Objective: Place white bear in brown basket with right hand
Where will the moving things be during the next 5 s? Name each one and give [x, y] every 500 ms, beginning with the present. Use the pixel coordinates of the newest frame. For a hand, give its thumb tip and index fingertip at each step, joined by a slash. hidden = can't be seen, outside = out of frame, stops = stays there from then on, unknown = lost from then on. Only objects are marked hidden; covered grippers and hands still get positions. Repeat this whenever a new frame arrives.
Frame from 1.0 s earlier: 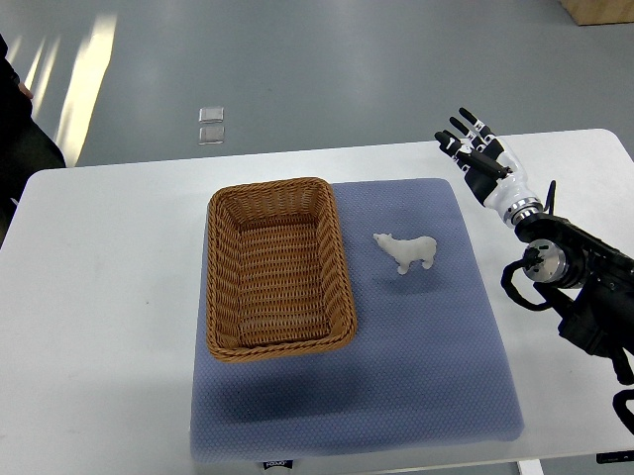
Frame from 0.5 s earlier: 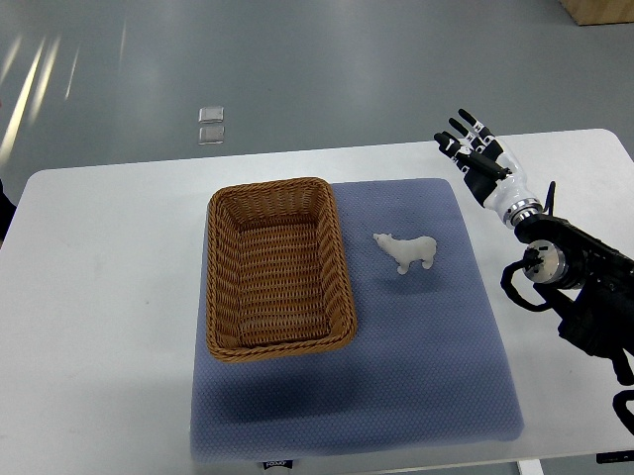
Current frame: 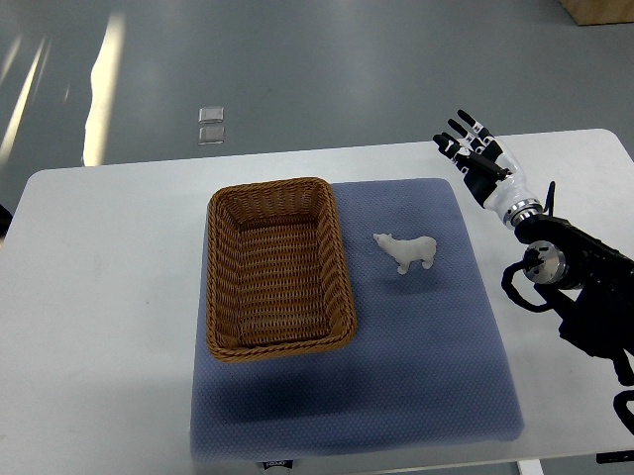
white toy bear: [406, 252] [406, 252] [406, 252] [406, 252] [406, 252] [406, 252] [406, 252] [406, 252] [406, 249] [402, 235] [343, 204]
black and white robot hand: [436, 138]/[460, 112] [439, 136]/[463, 109] [420, 156]/[432, 113] [401, 177]/[402, 118] [407, 225]/[378, 161] [426, 258]/[380, 203] [432, 270]/[385, 223] [429, 271]/[390, 233] [425, 259]/[400, 235] [418, 243]/[400, 219] [366, 212]/[341, 187]

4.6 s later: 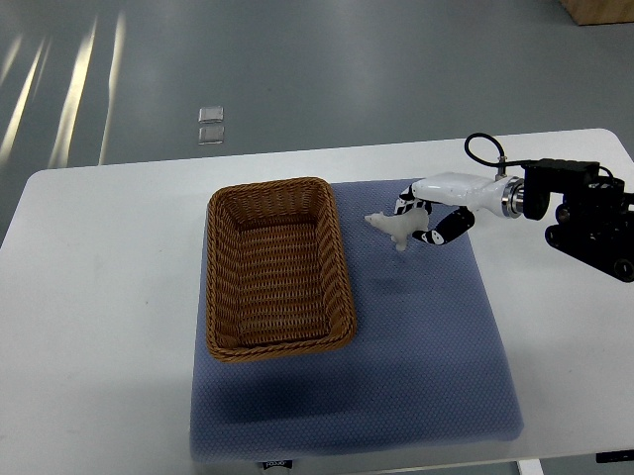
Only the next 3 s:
white toy bear: [399, 227] [323, 195] [276, 203] [261, 254] [263, 262] stops
black and white robot hand: [415, 235]/[397, 211] [349, 205]/[321, 179] [313, 206]/[269, 174] [310, 242]/[247, 198] [336, 205]/[298, 150] [402, 144]/[421, 96] [449, 130]/[480, 108]

